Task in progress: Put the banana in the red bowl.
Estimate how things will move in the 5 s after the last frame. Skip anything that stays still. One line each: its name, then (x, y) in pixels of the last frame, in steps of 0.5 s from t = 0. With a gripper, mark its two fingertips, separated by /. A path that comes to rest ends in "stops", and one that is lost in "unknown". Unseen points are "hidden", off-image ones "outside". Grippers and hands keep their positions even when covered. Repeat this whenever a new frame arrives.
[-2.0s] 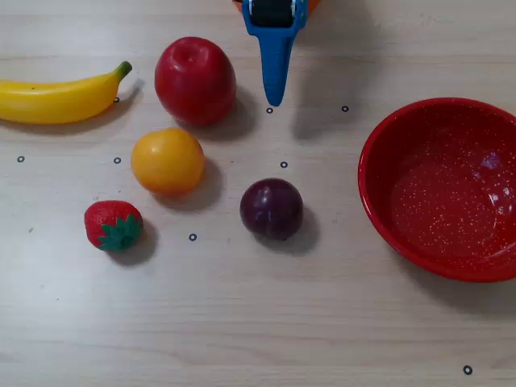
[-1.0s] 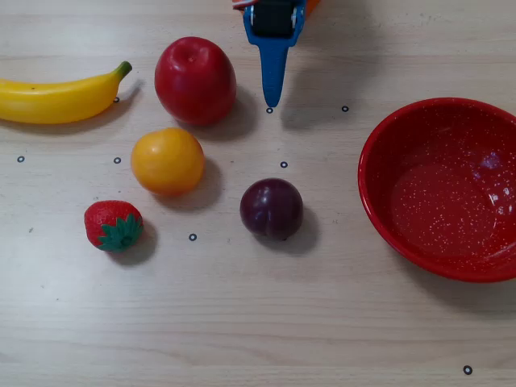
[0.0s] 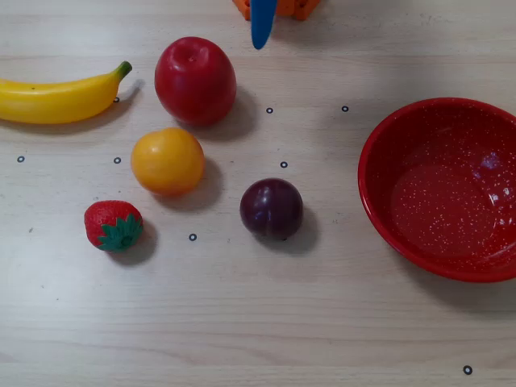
blue gripper: (259, 47)/(258, 48) (200, 20)/(198, 21) (98, 28)/(92, 32) (36, 40)/(24, 44) (34, 58)/(16, 59) (33, 75)/(7, 74) (33, 87)/(3, 91) (38, 92)/(3, 129) (43, 95)/(6, 169) (42, 96)/(17, 158) (42, 97)/(28, 148)

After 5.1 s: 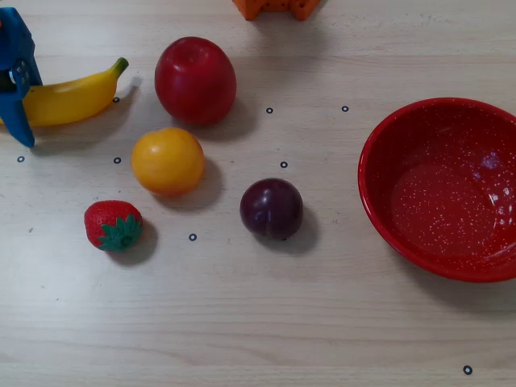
yellow banana: (44, 102) (45, 97) (41, 67) (74, 29) (191, 50) (329, 102) (467, 155) (471, 162) (474, 169) (474, 172) (471, 172)
blue gripper: (42, 97)/(31, 146) (44, 89)/(33, 134) (41, 59)/(28, 104) (78, 25)/(68, 72) (195, 50)/(199, 97) (320, 100)/(348, 141) (445, 149)/(497, 185) (429, 141)/(462, 164) (413, 133)/(427, 143) (339, 106)/(342, 109) (276, 89)/(276, 92)

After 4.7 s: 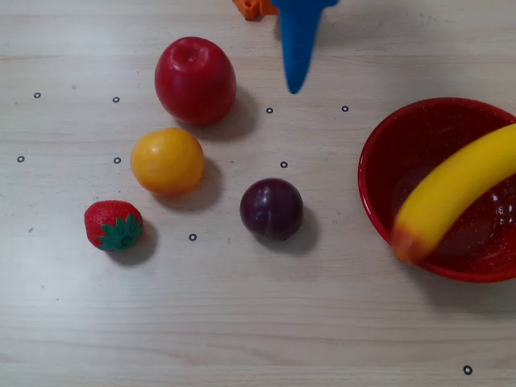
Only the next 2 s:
yellow banana: (472, 172) (469, 173) (456, 176) (458, 180) (460, 184)
blue gripper: (294, 90)/(294, 93) (264, 88)/(264, 91) (268, 110)/(268, 113) (276, 106)/(276, 110) (284, 103)/(284, 106)

